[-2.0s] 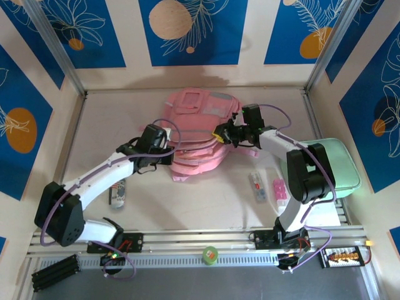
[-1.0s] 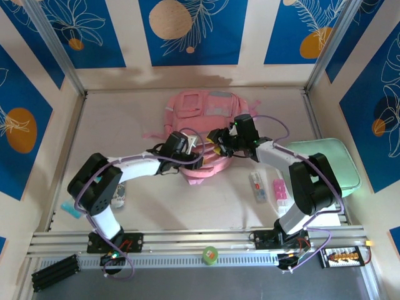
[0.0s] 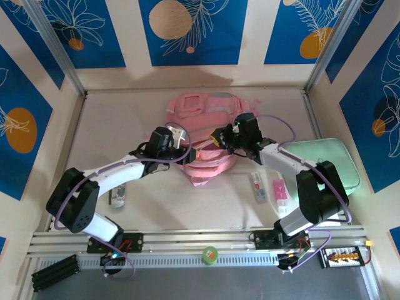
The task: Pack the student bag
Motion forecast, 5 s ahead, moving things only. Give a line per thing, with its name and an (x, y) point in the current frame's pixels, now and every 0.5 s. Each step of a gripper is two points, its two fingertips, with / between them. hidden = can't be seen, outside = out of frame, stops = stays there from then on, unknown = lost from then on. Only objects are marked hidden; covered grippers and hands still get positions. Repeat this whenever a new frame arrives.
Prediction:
pink backpack: (205, 133) (205, 133) (205, 133) (206, 133) (207, 134) (208, 136) (209, 137) (200, 133) (193, 129) stops
robot's left gripper: (188, 152)/(196, 154) (195, 154)/(200, 155) (199, 152)/(202, 153) (199, 152)/(200, 152) (186, 154)/(187, 154) (172, 144)/(172, 144) (173, 134)/(173, 134) (146, 131)/(160, 133) (111, 182)/(133, 174) (110, 193)/(128, 183) (116, 190)/(132, 182)
robot's right gripper: (211, 136)/(212, 138) (211, 132)/(211, 134) (210, 131)/(211, 133) (210, 132)/(211, 133) (215, 131)/(215, 133) (219, 130)/(220, 132) (223, 133)/(224, 134) (216, 133)/(217, 134) (203, 131)/(204, 133) stops

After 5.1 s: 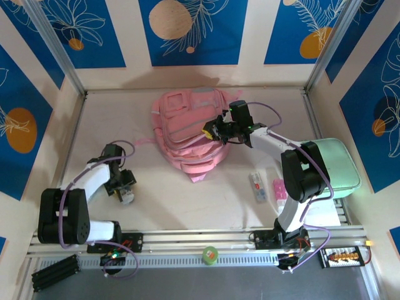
pink backpack: (193, 129) (193, 129) (194, 129) (194, 129) (194, 129) (194, 129) (194, 129) (194, 129) (194, 127) (197, 130) (200, 135)
patterned pencil case: (123, 187) (130, 164) (174, 138) (186, 129) (189, 128) (199, 126) (236, 123) (240, 127) (242, 128) (229, 132) (212, 136)
robot's left gripper: (117, 190)/(131, 183) (124, 166)/(135, 161) (172, 139)/(182, 135) (186, 134)/(193, 127) (188, 133)/(193, 125) (181, 134)/(191, 120) (173, 129)/(192, 131) (184, 132)/(195, 146) (190, 137)/(192, 142) (194, 129)/(194, 129) (198, 114)/(199, 115)
robot's right gripper: (202, 131)/(203, 132) (209, 136)/(217, 145) (197, 145)/(209, 148) (187, 147)/(197, 147) (188, 138)/(197, 138) (202, 134)/(207, 135) (235, 131)/(240, 134) (239, 134)/(244, 137) (241, 135)/(245, 138) (249, 139)/(253, 143) (224, 145)/(228, 149)

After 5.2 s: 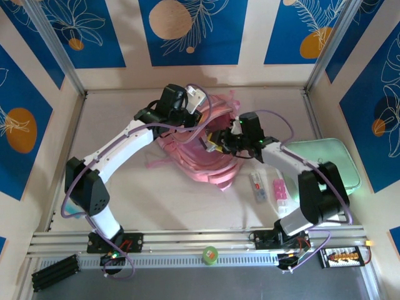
pink backpack: (202, 136) (202, 136) (202, 136) (203, 136) (204, 137) (204, 137) (203, 136) (198, 130) (195, 126) stops
robot's left gripper: (200, 115)/(200, 115) (201, 112)/(202, 112) (202, 110)/(203, 111) (207, 118)/(208, 118) (204, 128)/(216, 132) (170, 142)/(176, 137) (176, 141)/(178, 138) (171, 134)/(171, 134) (173, 133)/(173, 133) (179, 133)/(179, 132) (179, 133)/(179, 132)
robot's right gripper: (210, 140)/(213, 144) (202, 123)/(205, 127) (204, 122)/(209, 132) (239, 137)/(246, 148) (241, 137)/(252, 148) (228, 146)/(238, 154) (226, 147)/(234, 153) (222, 133)/(228, 136) (224, 118)/(235, 122) (190, 151)/(198, 151) (185, 144)/(192, 143)

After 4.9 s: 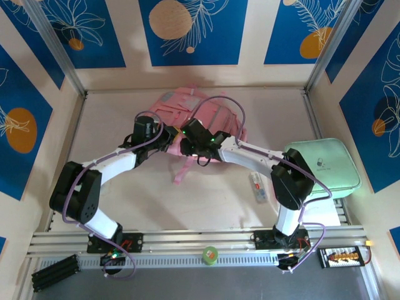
pink backpack: (198, 125) (198, 125) (198, 125) (198, 125) (198, 125) (198, 125) (197, 125) (191, 125) (181, 127) (177, 129) (177, 129)
robot's left gripper: (179, 133)/(179, 132) (179, 133)/(179, 132) (179, 133)/(179, 133) (179, 133)/(179, 132) (178, 133)/(178, 133) (177, 133)/(177, 132) (175, 133)/(175, 132) (167, 137)/(170, 132) (153, 147)/(158, 139) (163, 152)/(166, 146) (167, 148)/(167, 148)
robot's right gripper: (186, 147)/(193, 146) (187, 143)/(192, 143) (187, 143)/(191, 143) (192, 144)/(193, 144) (206, 150)/(208, 150) (203, 150)/(207, 150) (211, 151)/(212, 151) (216, 148)/(216, 148) (195, 154)/(195, 154) (183, 156)/(183, 156) (183, 158)/(183, 158)

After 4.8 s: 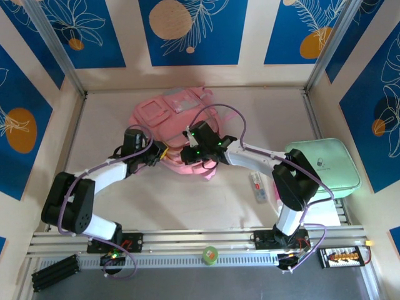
pink backpack: (177, 129) (177, 129) (178, 128) (180, 129) (192, 131) (201, 133) (201, 132) (201, 132) (201, 132) (200, 132) (196, 132)
robot's left gripper: (166, 150)/(167, 148) (167, 148)/(167, 147) (167, 147)/(167, 147) (169, 146)/(169, 146) (173, 142)/(175, 141) (152, 142)/(159, 134) (162, 145)/(166, 139) (165, 142)/(166, 139) (165, 136)/(166, 136) (163, 137)/(163, 136) (159, 141)/(160, 141)
robot's right gripper: (183, 157)/(183, 157) (179, 158)/(184, 157) (184, 157)/(185, 157) (209, 148)/(209, 148) (206, 160)/(206, 160) (180, 153)/(180, 153) (178, 153)/(178, 153) (178, 154)/(178, 154) (194, 155)/(194, 155) (212, 156)/(212, 156) (221, 146)/(221, 146)

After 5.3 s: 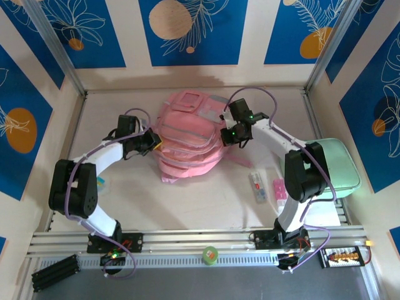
robot's left gripper: (160, 142)/(160, 142) (163, 142)/(163, 142) (163, 143)/(163, 142) (160, 142)/(162, 140) (158, 134)/(164, 130) (179, 124)/(187, 120) (194, 114)/(202, 112) (193, 114)/(201, 111) (193, 114)/(200, 111) (195, 114)/(198, 113) (191, 115)/(199, 111)
robot's right gripper: (226, 140)/(227, 140) (229, 132)/(230, 132) (232, 126)/(234, 125) (233, 126)/(245, 124) (209, 129)/(221, 130) (203, 127)/(214, 127) (202, 132)/(213, 132) (202, 145)/(211, 143) (208, 146)/(209, 146) (202, 152)/(202, 152) (213, 140)/(223, 141)

